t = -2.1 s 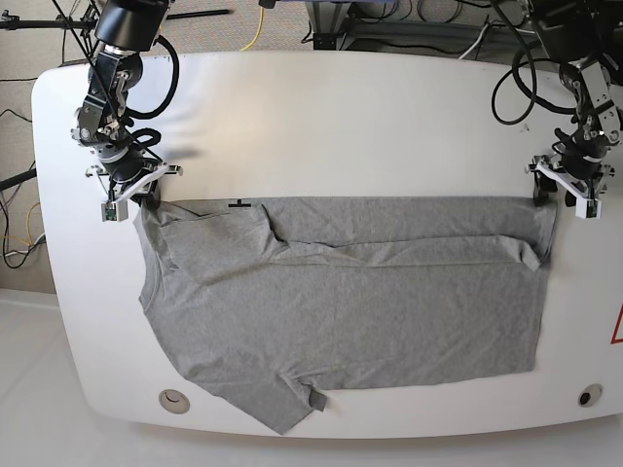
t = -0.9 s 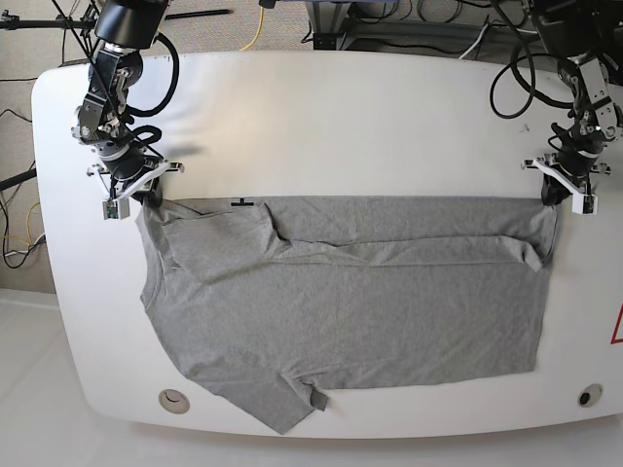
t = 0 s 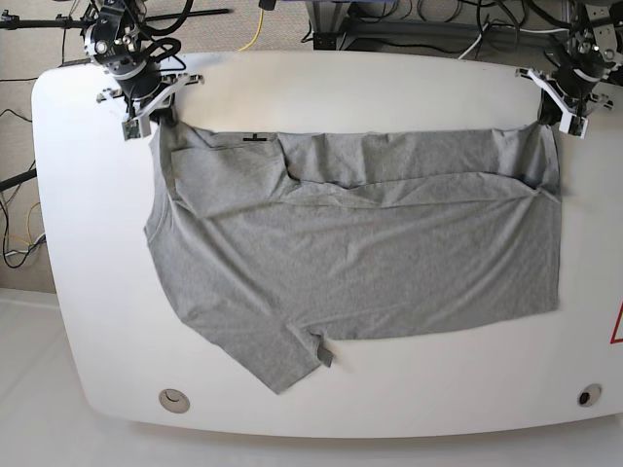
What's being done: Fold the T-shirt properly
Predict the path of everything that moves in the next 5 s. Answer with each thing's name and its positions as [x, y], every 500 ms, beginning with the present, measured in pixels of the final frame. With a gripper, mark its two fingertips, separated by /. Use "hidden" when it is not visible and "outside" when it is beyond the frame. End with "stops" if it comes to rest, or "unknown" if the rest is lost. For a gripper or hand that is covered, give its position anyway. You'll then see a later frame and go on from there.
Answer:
grey T-shirt: [343, 237] [344, 210] [346, 202] [348, 193] [350, 185] stops
robot's left gripper: [545, 121]/[543, 120] [546, 91]/[544, 90] [547, 78]/[545, 77] [546, 57]/[544, 56] [559, 64]/[557, 63] [564, 70]/[559, 68] [579, 79]/[554, 67] [607, 87]/[582, 77] [600, 119]/[574, 111] [609, 166]/[582, 161] [605, 202]/[579, 197]
robot's right gripper: [173, 122]/[170, 122] [180, 87]/[178, 87] [179, 72]/[176, 73] [178, 66]/[176, 67] [178, 68]/[176, 68] [178, 72]/[175, 72] [186, 73]/[167, 75] [190, 75]/[166, 79] [177, 101]/[151, 105] [165, 144]/[138, 146] [180, 191]/[153, 195]

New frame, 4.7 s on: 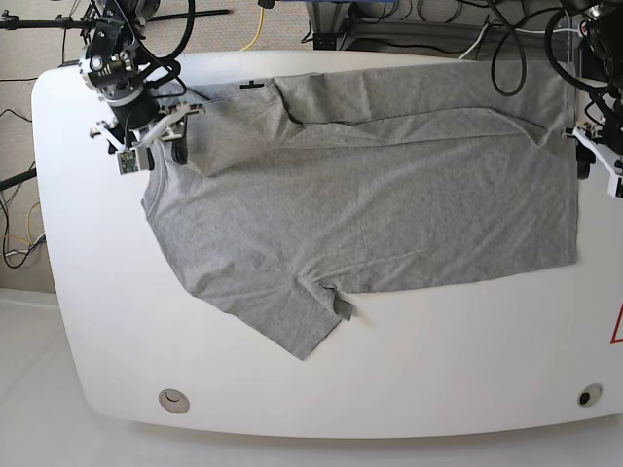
robot's left gripper: [611, 183]/[584, 177] [600, 217]/[573, 212] [585, 235]/[559, 232] [585, 251]/[561, 251] [585, 258]/[561, 261] [594, 270]/[565, 276] [584, 264]/[559, 269] [587, 269]/[562, 275] [585, 268]/[559, 274] stops
robot's right gripper: [179, 162]/[152, 165] [184, 208]/[156, 212] [178, 252]/[152, 253] [184, 281]/[160, 281] [206, 334]/[183, 332] [210, 334]/[187, 331] [214, 321]/[192, 318] [216, 320]/[194, 317] [222, 310]/[199, 307] [222, 303]/[199, 300] [222, 302]/[200, 300]

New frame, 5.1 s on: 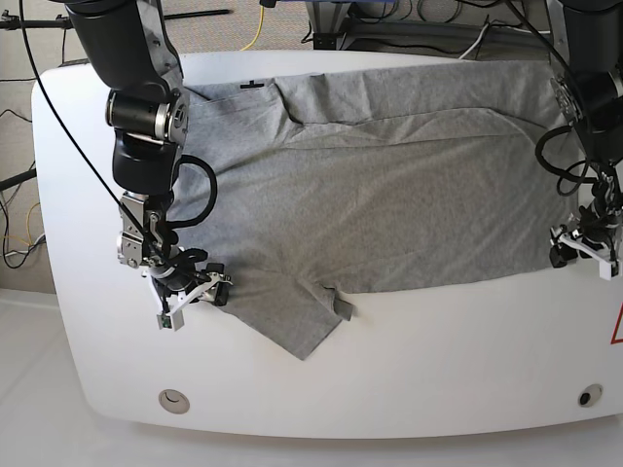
robot's left gripper: [583, 261]/[559, 268] [584, 260]/[559, 266] [582, 258]/[558, 265] [581, 258]/[557, 264] [577, 258]/[553, 264] [575, 257]/[550, 262] [564, 257]/[560, 258] [562, 259]/[561, 259] [562, 260]/[561, 260] [569, 278]/[568, 278] [564, 278]/[563, 278]
robot's right gripper: [223, 302]/[201, 299] [228, 301]/[206, 299] [227, 299]/[205, 296] [222, 296]/[214, 295] [218, 294]/[217, 294] [218, 294]/[217, 294] [217, 294]/[216, 294] [217, 295]/[216, 295] [212, 293]/[211, 293] [205, 292]/[204, 292] [195, 290]/[194, 290]

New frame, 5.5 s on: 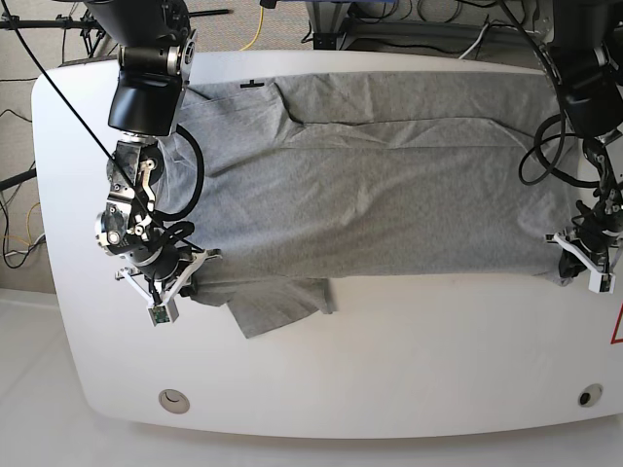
grey T-shirt: [351, 184] [352, 171] [352, 161] [353, 156] [353, 148] [353, 143] [352, 140] [353, 137] [360, 135] stops
robot's left gripper: [567, 277]/[566, 277] [575, 254]/[574, 254] [574, 242]/[573, 241] [573, 230]/[572, 229] [588, 211]/[586, 211] [587, 203]/[585, 203] [582, 186]/[580, 185] [581, 167]/[580, 166] [598, 181]/[572, 172] [596, 185]/[568, 174] [586, 183]/[558, 173]
robot's right gripper: [191, 292]/[190, 292] [180, 267]/[179, 267] [179, 253]/[178, 253] [171, 240]/[171, 241] [167, 216]/[166, 216] [173, 208]/[172, 208] [174, 191]/[173, 191] [176, 176]/[175, 177] [193, 175]/[157, 186] [198, 180]/[157, 192] [206, 198]/[179, 206]

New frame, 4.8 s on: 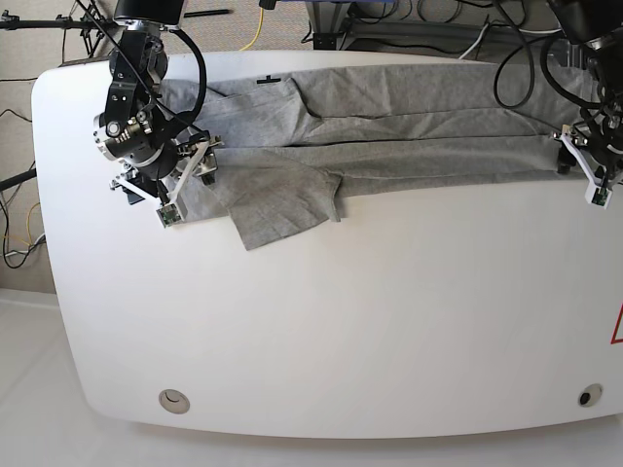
robot's left gripper: [592, 186]/[563, 175] [587, 194]/[558, 182] [605, 232]/[570, 219] [595, 217]/[561, 204] [582, 205]/[548, 193] [569, 196]/[535, 184] [559, 195]/[524, 183] [566, 197]/[531, 185] [561, 194]/[527, 182] stops
robot's right gripper: [207, 184]/[170, 197] [210, 203]/[184, 211] [224, 197]/[181, 212] [244, 202]/[199, 222] [262, 223]/[229, 240] [255, 224]/[219, 240] [269, 207]/[232, 224] [288, 211]/[254, 226] [293, 222]/[261, 237] [290, 232]/[258, 245] [293, 241]/[263, 252]

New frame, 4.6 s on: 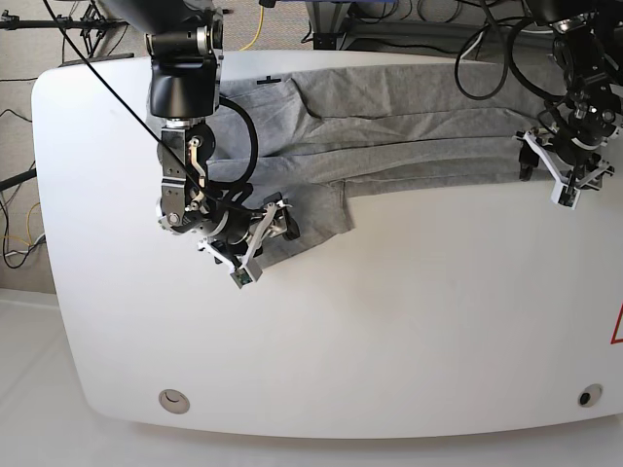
grey T-shirt: [358, 141] [358, 143] [357, 143] [357, 142] [357, 142] [357, 141] [356, 136] [355, 134] [352, 132] stops
robot's right gripper: [291, 235]/[259, 247] [293, 242]/[263, 252] [284, 235]/[271, 240] [283, 234]/[282, 235] [298, 234]/[281, 241] [278, 230]/[274, 232] [256, 204]/[255, 204] [234, 186]/[233, 186] [219, 168]/[218, 168] [249, 100]/[248, 101] [265, 71]/[264, 71]

